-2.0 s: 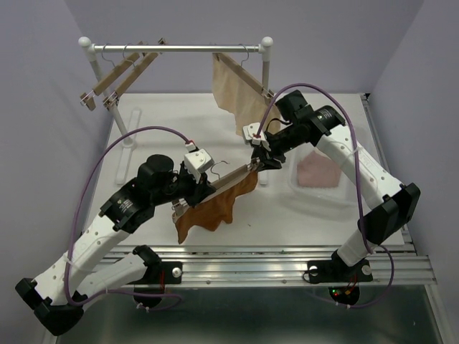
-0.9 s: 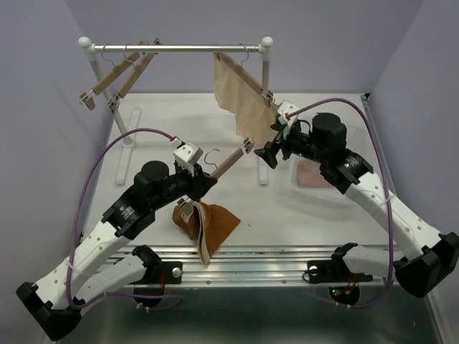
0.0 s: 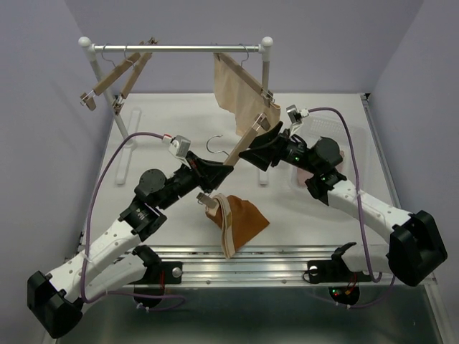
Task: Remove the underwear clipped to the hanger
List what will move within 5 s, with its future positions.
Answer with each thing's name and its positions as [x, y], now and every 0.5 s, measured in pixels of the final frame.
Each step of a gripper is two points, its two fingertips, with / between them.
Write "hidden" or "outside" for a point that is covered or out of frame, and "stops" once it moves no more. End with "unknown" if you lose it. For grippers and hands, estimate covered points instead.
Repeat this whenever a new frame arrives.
brown underwear: [237, 221] [237, 219] [242, 218] [246, 213] [247, 211] [246, 209] [245, 207] [244, 213] stops
wooden clip hanger: [232, 159] [237, 156] [244, 150] [252, 145] [250, 143] [246, 141] [245, 141] [244, 141] [245, 142] [244, 144] [232, 145]
robot's left gripper: [230, 164]/[232, 165] [235, 163]/[236, 164] [224, 160]/[238, 170] [214, 173]/[231, 179] [215, 176]/[231, 182] [216, 177]/[231, 185] [218, 181]/[224, 184] [218, 184]/[219, 184] [214, 162]/[231, 171] [234, 158]/[241, 164] [233, 162]/[234, 162]
robot's right gripper: [239, 152]/[242, 142] [239, 142]/[239, 139] [245, 139]/[245, 138] [253, 136]/[253, 135] [250, 133]/[251, 131] [246, 129]/[246, 128] [246, 127]/[246, 126] [246, 125]/[246, 124] [243, 129]/[244, 128] [244, 131]/[244, 130] [242, 136]/[244, 130]

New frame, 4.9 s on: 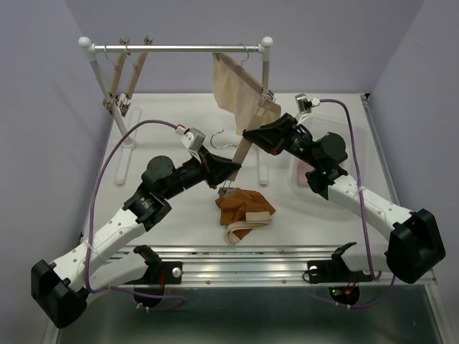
brown underwear: [244, 213] [244, 213] [244, 216] [257, 173] [285, 171] [312, 169] [324, 167] stops
wooden clip hanger: [244, 146] [188, 139] [164, 144] [166, 145] [172, 142] [178, 140] [175, 117] [173, 86] [169, 63] [164, 61] [161, 68]
robot's left gripper: [238, 162]/[238, 162] [191, 154]/[193, 154] [169, 159]/[171, 158] [172, 161]/[173, 160] [178, 160]/[179, 159] [183, 158]/[186, 157] [180, 130]/[183, 130] [172, 101]/[175, 101] [167, 76]/[169, 76] [161, 74]/[163, 74] [159, 78]/[167, 78]
robot's right gripper: [244, 132]/[244, 130] [241, 162]/[254, 155] [234, 223]/[245, 210] [262, 169]/[262, 169] [332, 126]/[332, 126] [322, 125]/[349, 133] [318, 120]/[346, 128] [322, 120]/[350, 129] stops

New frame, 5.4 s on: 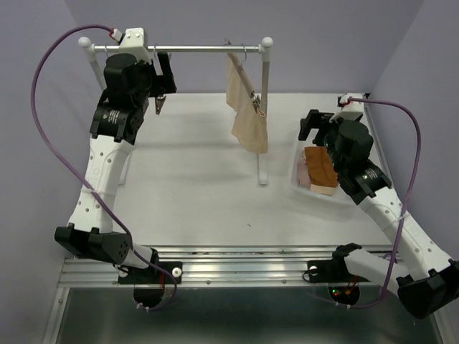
beige underwear: [247, 106] [247, 107] [247, 108] [245, 108] [241, 105] [236, 101] [232, 101] [227, 114] [223, 150] [223, 188] [224, 196]
wooden clip hanger: [242, 75] [242, 75] [242, 75] [242, 74] [240, 73] [235, 71] [231, 71] [227, 87] [223, 131] [221, 170] [222, 177]
robot's left gripper: [142, 76]/[172, 74] [136, 92]/[165, 87] [211, 81]/[239, 78] [231, 82]/[258, 78] [232, 78]/[252, 76] [234, 80]/[237, 80] [228, 74]/[231, 74] [224, 87]/[227, 87] [221, 129]/[224, 130] [215, 181]/[217, 183] [217, 183]/[219, 186]
robot's right gripper: [303, 118]/[331, 119] [280, 96]/[306, 93] [291, 102]/[318, 102] [296, 105]/[324, 107] [298, 107]/[326, 109] [300, 109]/[328, 111] [298, 110]/[325, 111] [295, 113]/[323, 113] [274, 133]/[296, 117] [265, 162]/[265, 134] [273, 171]/[266, 143]

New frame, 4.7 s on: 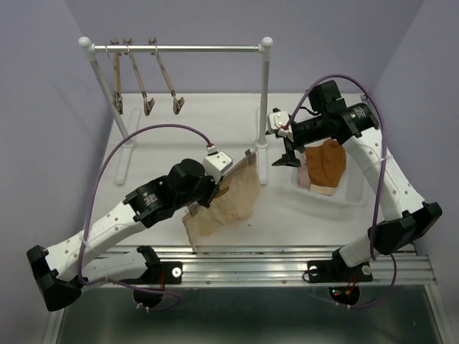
beige underwear: [223, 201] [224, 197] [223, 199] [221, 201] [219, 203] [213, 215] [213, 226] [226, 224] [248, 221] [252, 218] [251, 215]
wooden clip hanger: [221, 181] [222, 179] [222, 183] [220, 184] [218, 186] [219, 186] [221, 177] [226, 163] [242, 156] [248, 154] [255, 146]
robot's left gripper: [216, 187]/[218, 189] [219, 184]/[221, 186] [219, 188]/[221, 191] [217, 187]/[219, 190] [217, 189]/[219, 191] [216, 189]/[218, 192] [217, 184]/[220, 186] [225, 174]/[228, 175] [244, 165]/[247, 166] [250, 165]/[252, 166] [240, 159]/[258, 171]
robot's right gripper: [270, 164]/[264, 135] [268, 170]/[261, 142] [260, 173]/[252, 146] [258, 175]/[252, 153] [258, 170]/[254, 160] [256, 163]/[256, 162] [256, 160]/[261, 133] [251, 156]/[267, 140] [248, 165]/[249, 149] [245, 152]/[245, 149] [249, 145]/[249, 144]

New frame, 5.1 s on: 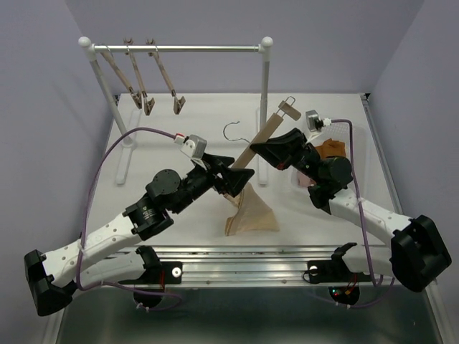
beige underwear: [251, 214] [254, 211] [253, 208] [253, 205] [251, 205] [249, 206] [243, 215] [242, 215] [242, 215] [242, 216] [246, 202]
wooden clip hanger: [257, 144] [257, 142] [254, 139] [251, 135] [250, 134] [248, 133] [247, 135] [246, 135] [237, 134] [198, 138] [194, 142]
robot's left gripper: [234, 158]/[253, 169] [218, 163]/[234, 170] [227, 167]/[240, 175] [228, 168]/[241, 177] [225, 169]/[237, 176] [228, 174]/[228, 174] [219, 169]/[234, 176] [232, 151]/[244, 158] [236, 152]/[237, 152] [199, 158]/[201, 158] [196, 160]/[198, 159]
robot's right gripper: [251, 143]/[251, 142] [253, 141]/[253, 140] [249, 137]/[249, 136] [247, 134]/[248, 133] [245, 131]/[245, 130] [244, 132]/[245, 131] [243, 134]/[243, 133] [242, 136]/[243, 135] [243, 140]/[247, 131] [233, 181]/[249, 172] [249, 213]/[249, 213]

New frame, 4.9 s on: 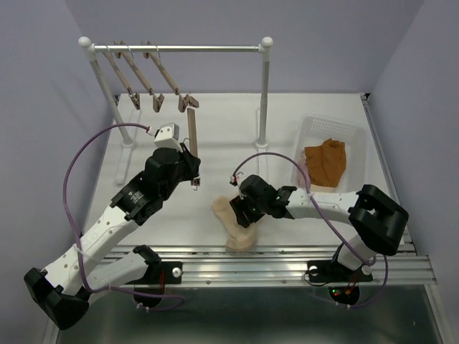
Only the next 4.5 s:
beige underwear: [240, 219] [264, 156] [316, 140] [316, 164] stops
wooden clip hanger: [193, 143] [195, 141] [202, 135] [210, 118] [215, 86] [202, 70] [183, 62] [182, 63] [183, 73] [182, 74]
robot's left gripper: [196, 160]/[198, 160] [198, 158]/[200, 158] [205, 153]/[207, 153] [212, 137]/[214, 137] [217, 104]/[220, 104] [204, 89]/[206, 89] [184, 82]/[186, 82] [183, 81]/[187, 81] [171, 83]/[194, 80] [147, 82]/[177, 75]
robot's right gripper: [239, 220]/[249, 212] [273, 153]/[273, 153] [325, 131]/[326, 131] [320, 140]/[346, 148] [316, 136]/[343, 145] [315, 136]/[342, 144] [312, 138]/[339, 145] [310, 137]/[337, 145] [307, 137]/[333, 144] [305, 131]/[332, 138]

